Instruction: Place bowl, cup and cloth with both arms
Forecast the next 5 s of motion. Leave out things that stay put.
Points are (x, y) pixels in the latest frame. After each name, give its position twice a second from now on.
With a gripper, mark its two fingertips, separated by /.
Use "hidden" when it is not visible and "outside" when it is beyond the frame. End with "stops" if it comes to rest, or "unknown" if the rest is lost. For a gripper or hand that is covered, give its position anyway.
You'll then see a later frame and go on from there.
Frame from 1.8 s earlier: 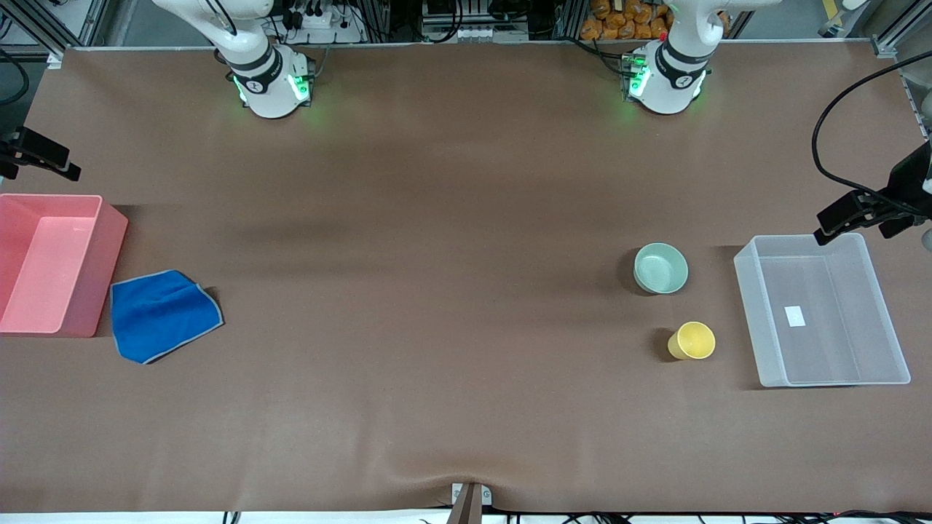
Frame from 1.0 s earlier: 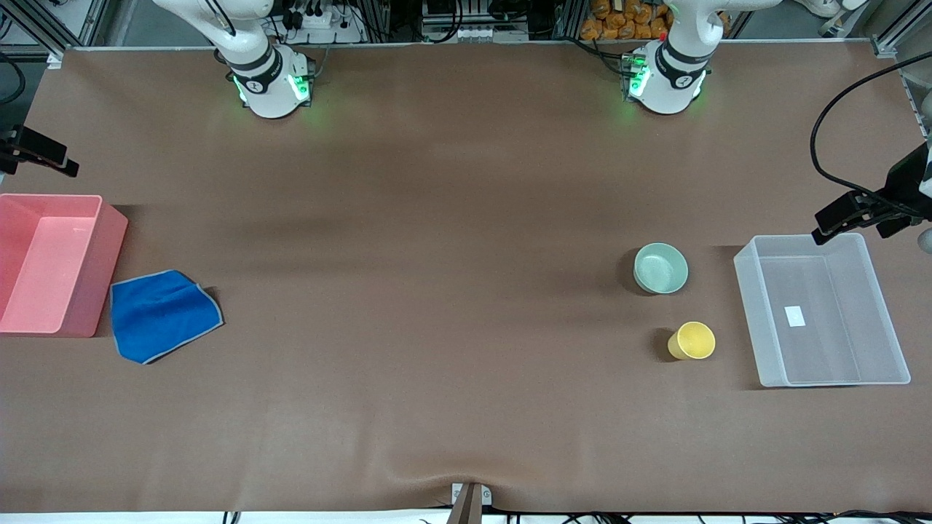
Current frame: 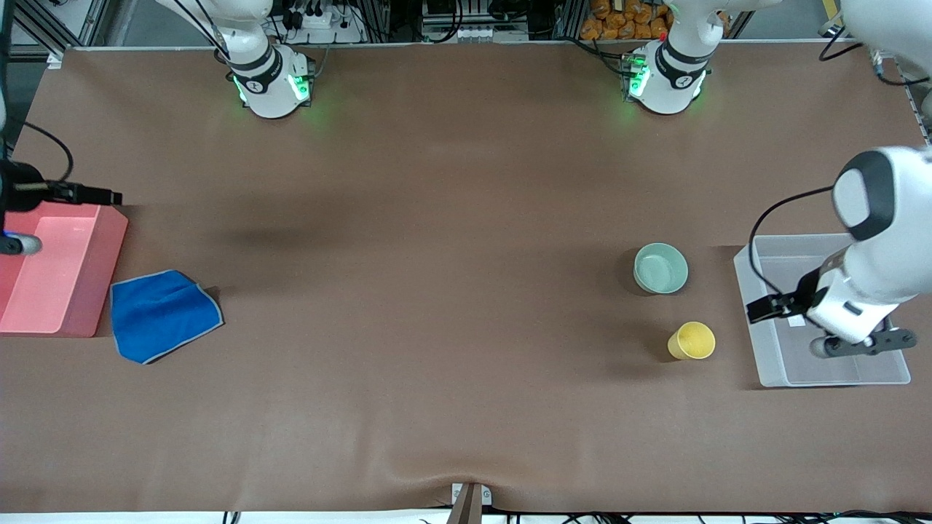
blue cloth: (162, 314) (162, 314) (162, 314) (162, 314) (162, 314) (162, 314) (162, 314) (159, 315) (155, 310) (126, 303) (81, 293)
yellow cup: (692, 341) (692, 341) (692, 341) (697, 346) (726, 349) (798, 329) (810, 335) (803, 342) stops
robot's left gripper: (752, 319)/(799, 313) (716, 332)/(758, 327) (702, 343)/(741, 338) (705, 349)/(721, 346) (728, 351)/(730, 351) (821, 326)/(823, 326) (830, 332)/(831, 332) (812, 343)/(813, 343) (802, 348)/(820, 347) (823, 337)/(867, 337) (781, 315)/(826, 310)
robot's right gripper: (76, 194)/(120, 199) (109, 237)/(146, 246) (129, 266)/(159, 283) (158, 280)/(184, 299) (165, 279)/(190, 299) (172, 285)/(186, 297) (178, 292)/(179, 292) (170, 294)/(170, 294) (134, 281)/(135, 282) (92, 277)/(93, 277) (38, 269)/(39, 269)

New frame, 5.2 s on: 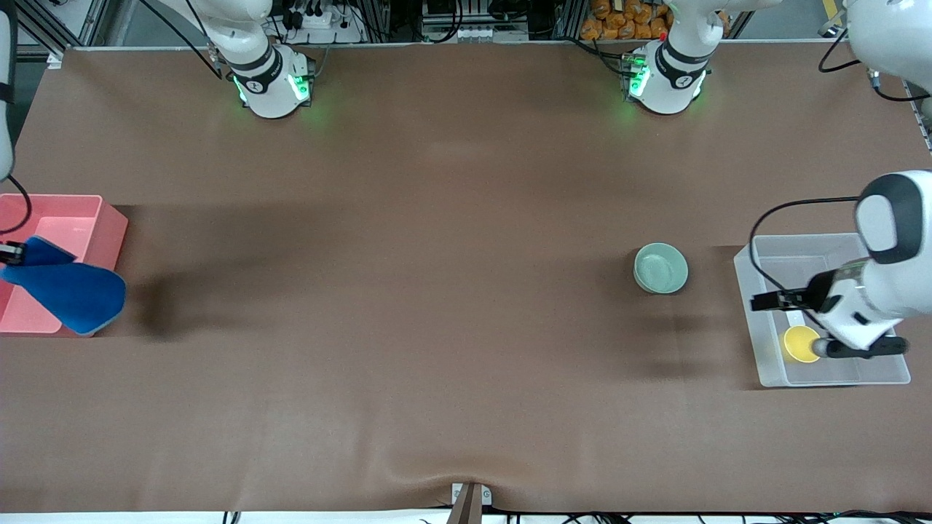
blue cloth: (64, 288) (30, 267) (19, 268) (24, 246) (36, 241) (47, 241) (55, 242) stops
green bowl: (660, 268) (660, 268) (660, 268) (660, 268) (693, 272) (733, 278) (768, 282) (794, 284) (807, 284) (796, 284) (791, 285)
robot's left gripper: (753, 306)/(797, 303) (687, 298)/(726, 295) (676, 275)/(714, 273) (672, 271)/(702, 269) (682, 272)/(686, 272) (716, 281)/(717, 281) (829, 272)/(831, 272) (851, 272)/(853, 272) (830, 283)/(831, 283) (819, 282)/(820, 282) (802, 286)/(817, 286)
robot's right gripper: (16, 260)/(17, 260) outside outside outside (8, 213)/(8, 213) (21, 222)/(22, 222) (32, 232)/(33, 232) (43, 240)/(43, 239) (18, 249)/(42, 238) outside/(8, 229) outside

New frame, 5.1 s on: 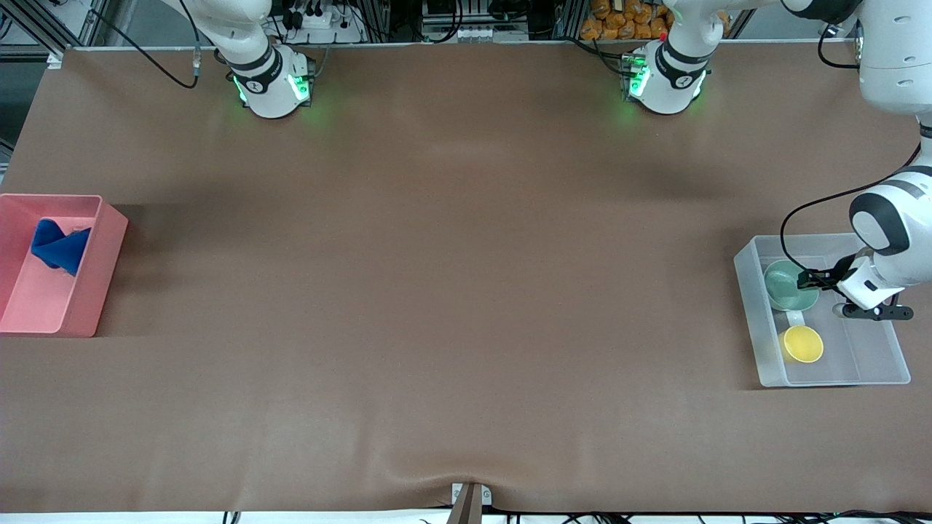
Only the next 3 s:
robot's left gripper: (801, 286)/(821, 287) (817, 302)/(861, 305) (803, 296)/(848, 295) (814, 261)/(863, 259) (781, 221)/(833, 216) (801, 217)/(854, 210) (804, 223)/(859, 218)
robot's right gripper: outside outside/(13, 211) (15, 190)/(65, 198) (11, 173)/(68, 179) (23, 173)/(82, 177) (33, 173)/(89, 178) (35, 174)/(91, 177)

